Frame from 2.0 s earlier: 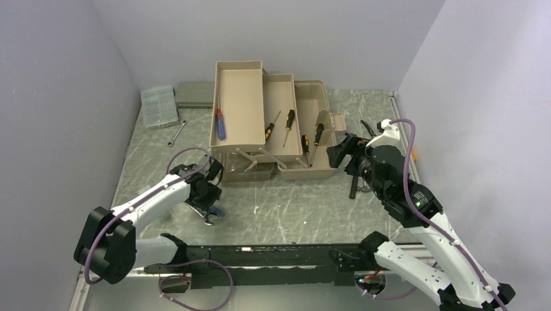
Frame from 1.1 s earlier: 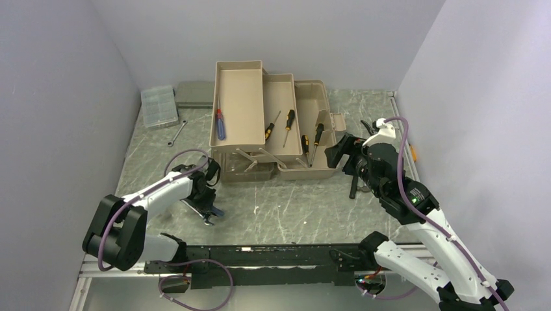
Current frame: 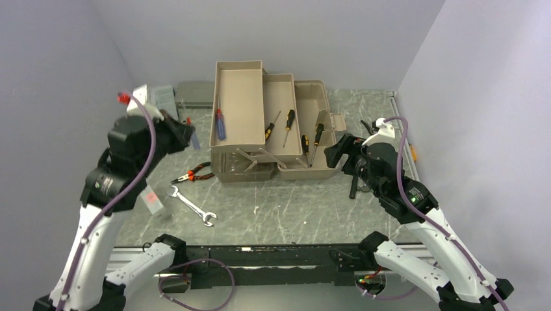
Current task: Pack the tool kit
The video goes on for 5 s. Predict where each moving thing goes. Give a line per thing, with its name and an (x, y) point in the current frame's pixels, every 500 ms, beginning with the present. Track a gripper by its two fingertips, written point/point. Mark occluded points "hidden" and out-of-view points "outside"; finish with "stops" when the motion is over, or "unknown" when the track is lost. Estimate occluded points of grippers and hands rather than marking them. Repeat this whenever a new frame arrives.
blue and red screwdriver: (190, 130) (235, 104) (242, 116) (244, 124) stops
black-handled hammer: (356, 175) (356, 175) (356, 175) (356, 175) (356, 175) (356, 175) (356, 175) (356, 175) (355, 173) (351, 164) (347, 154)
robot's left gripper: (193, 127)/(193, 127) (236, 106)/(236, 106) (233, 110)/(245, 110) (220, 102)/(241, 105) (187, 139)/(214, 141) (176, 157)/(203, 156) (197, 177)/(220, 177) (207, 180)/(227, 186) (213, 180)/(231, 188) (230, 181)/(243, 192) (261, 173)/(274, 183)
robot's right gripper: (327, 149)/(349, 154) (325, 148)/(347, 154) (326, 149)/(348, 155) (328, 152)/(351, 159) (339, 150)/(362, 157) (337, 150)/(360, 156) (349, 169)/(367, 177) (348, 178)/(361, 184) (350, 177)/(356, 179) (349, 172)/(350, 172) (348, 162)/(349, 162)

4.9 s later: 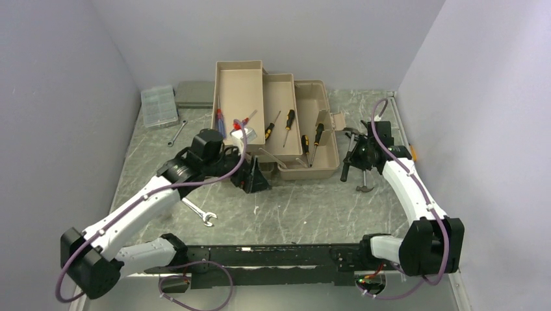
black-handled hammer: (349, 155) (334, 149) (320, 144) (310, 141) stops
small claw hammer: (364, 174) (364, 174) (364, 174) (364, 174) (364, 174) (364, 174) (363, 173) (359, 170) (356, 167) (353, 144) (320, 136)
robot's left gripper: (259, 175)/(271, 186) (252, 159)/(268, 170) (227, 151)/(246, 160) (223, 154)/(243, 162) (221, 154)/(241, 161) (226, 158)/(243, 170) (225, 160)/(242, 174) (223, 161)/(240, 176) stops
robot's right gripper: (348, 161)/(349, 162) (348, 145)/(349, 146) (318, 143)/(320, 143) (309, 142)/(317, 143) (327, 124)/(335, 126) (356, 155)/(370, 160) (361, 155)/(372, 160) (362, 162)/(363, 162) (361, 154)/(362, 154) (357, 128)/(357, 128) (301, 97)/(302, 98)

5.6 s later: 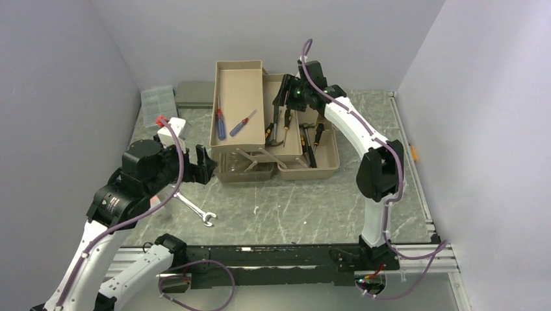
red-handled pliers: hidden hidden hidden (194, 174) (194, 174) (193, 174) (175, 150) (189, 109) (251, 122) (282, 123) (312, 125)
robot's left gripper: (190, 154)/(216, 161) (168, 145)/(199, 146) (162, 147)/(188, 138) (180, 180)/(191, 163) (196, 184)/(203, 169) (200, 181)/(201, 180) (173, 159)/(173, 158) (188, 114)/(189, 114) (251, 134)/(251, 134) (272, 140)/(272, 140) (261, 127)/(281, 143)
robot's right gripper: (275, 103)/(287, 106) (342, 101)/(355, 108) (354, 122)/(367, 129) (350, 122)/(362, 129) (350, 122)/(361, 128) (350, 122)/(362, 128) (350, 122)/(362, 128) (339, 117)/(349, 122) (287, 117)/(299, 114) (272, 119)/(276, 117) (292, 117)/(293, 117)

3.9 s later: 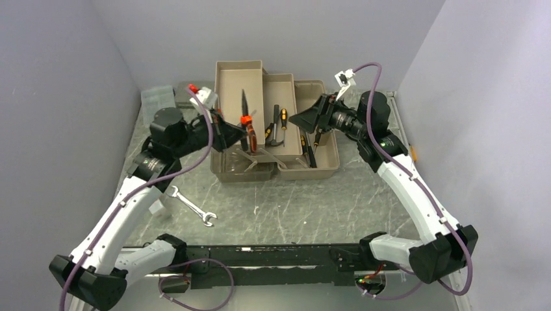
red-handled pliers: (247, 122) (278, 123) (308, 125) (324, 128) (319, 133) hidden hidden hidden hidden hidden hidden
black pliers: hidden hidden hidden (368, 138) (368, 138) (368, 138) (368, 138) (368, 138) (365, 139) (363, 138) (357, 134)
robot's left gripper: (245, 131)/(246, 131) (271, 139)/(272, 139) (263, 129)/(282, 143) (242, 128)/(264, 143) (218, 144)/(242, 158) (211, 145)/(237, 159) (212, 149)/(237, 164) (216, 150)/(240, 165) stops
robot's right gripper: (290, 117)/(302, 115) (271, 120)/(278, 117) (286, 118)/(287, 118) (331, 114)/(333, 115) (310, 122)/(312, 123) (315, 100)/(328, 104) (364, 114)/(384, 123) (366, 125)/(382, 130) (369, 133)/(377, 135) (369, 148)/(370, 148) (374, 128)/(375, 129)

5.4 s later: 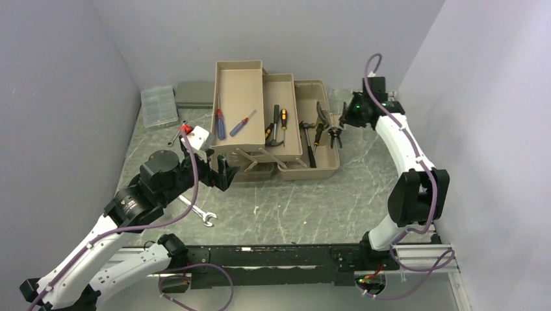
blue and red screwdriver: (244, 124) (244, 124) (244, 124) (244, 124) (244, 124) (244, 124) (244, 124) (244, 124) (246, 123) (249, 122) (255, 120)
black pliers: (332, 125) (320, 130) (310, 133) stops
robot's left gripper: (215, 150)/(239, 165) (188, 150)/(217, 156) (178, 150)/(208, 153) (150, 144)/(181, 137) (174, 149)/(194, 137) (186, 149)/(200, 137) (203, 152)/(214, 143) (211, 147)/(215, 145) (214, 148)/(215, 148) (213, 147)/(214, 147) (209, 136)/(211, 135)
robot's right gripper: (344, 120)/(345, 120) (331, 126)/(332, 127) (314, 129)/(322, 132) (308, 121)/(319, 125) (329, 119)/(341, 123) (336, 130)/(358, 139) (334, 134)/(351, 145) (332, 136)/(348, 146) (329, 144)/(343, 153) (327, 148)/(340, 156) (325, 150)/(339, 157)

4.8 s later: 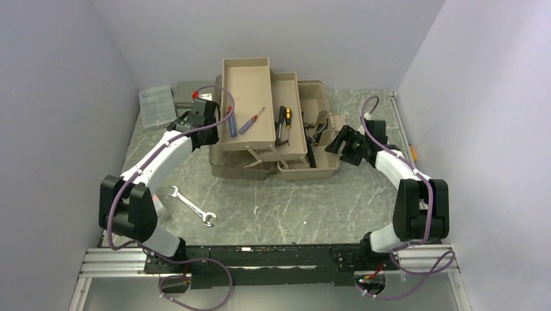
blue and red screwdriver: (251, 121) (263, 117) (270, 114) hidden hidden hidden hidden hidden hidden hidden hidden
beige toolbox with translucent lid: (274, 123) (273, 121) (274, 118) (282, 115) (283, 116) (288, 116) (294, 119) (299, 123) (299, 123) (298, 123) (288, 129)
robot's left gripper: (210, 139)/(211, 138) (213, 123)/(214, 123) (231, 104)/(232, 105) (273, 97)/(273, 97) (276, 102)/(277, 103) (297, 103)/(298, 103) (318, 117)/(331, 124) (291, 109)/(315, 119) (247, 112)/(267, 109) (262, 115)/(277, 109) (253, 138)/(269, 134)
robot's right gripper: (327, 149)/(340, 157) (323, 152)/(335, 159) (314, 156)/(327, 162) (313, 157)/(325, 163) (318, 157)/(330, 164) (337, 148)/(350, 158) (346, 147)/(361, 159) (347, 142)/(362, 153) (338, 108)/(353, 118) (314, 106)/(326, 111) (307, 125)/(318, 128)

